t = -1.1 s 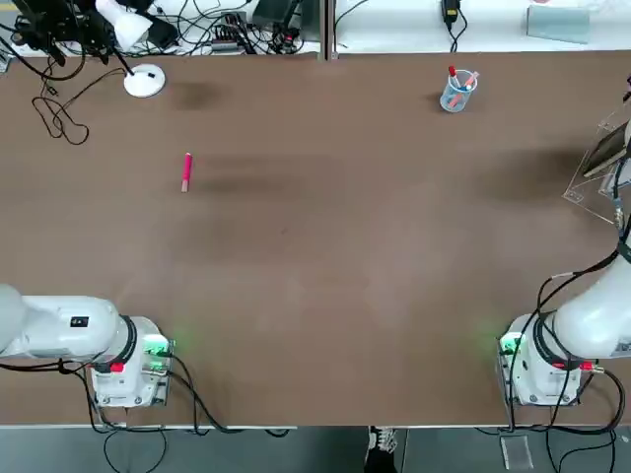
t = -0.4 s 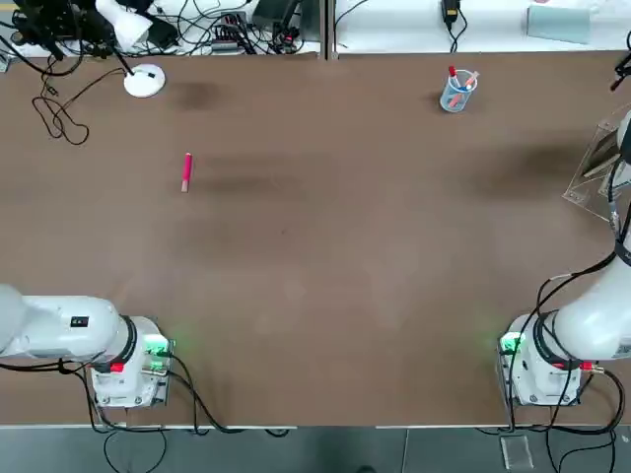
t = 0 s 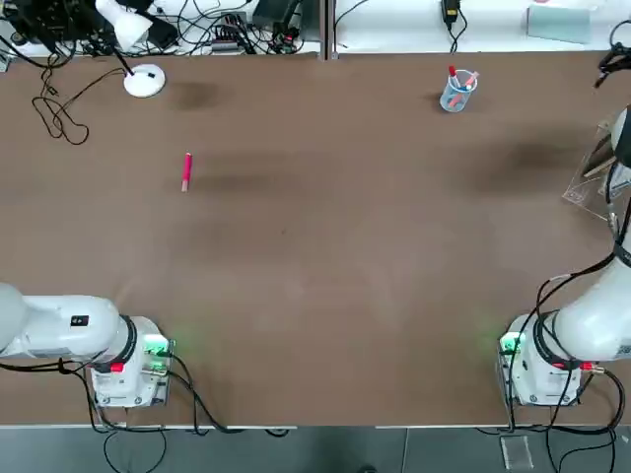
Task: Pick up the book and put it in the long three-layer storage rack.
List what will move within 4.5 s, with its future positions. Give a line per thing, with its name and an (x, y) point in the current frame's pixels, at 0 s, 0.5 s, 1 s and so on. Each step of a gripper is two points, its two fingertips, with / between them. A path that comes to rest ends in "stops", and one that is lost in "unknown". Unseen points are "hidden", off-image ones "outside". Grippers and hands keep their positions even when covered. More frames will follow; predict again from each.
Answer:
left gripper: (55, 57)/(102, 56) (50, 52)/(96, 52) (45, 48)/(91, 49) (42, 47)/(87, 47) stops
right gripper: (595, 87)/(629, 97) (552, 84)/(588, 92) (517, 84)/(552, 87) (509, 76)/(546, 77) (507, 67)/(545, 67) (521, 52)/(562, 50) (535, 38)/(579, 36) (550, 33)/(594, 31) (555, 29)/(599, 25) (560, 24)/(605, 20)

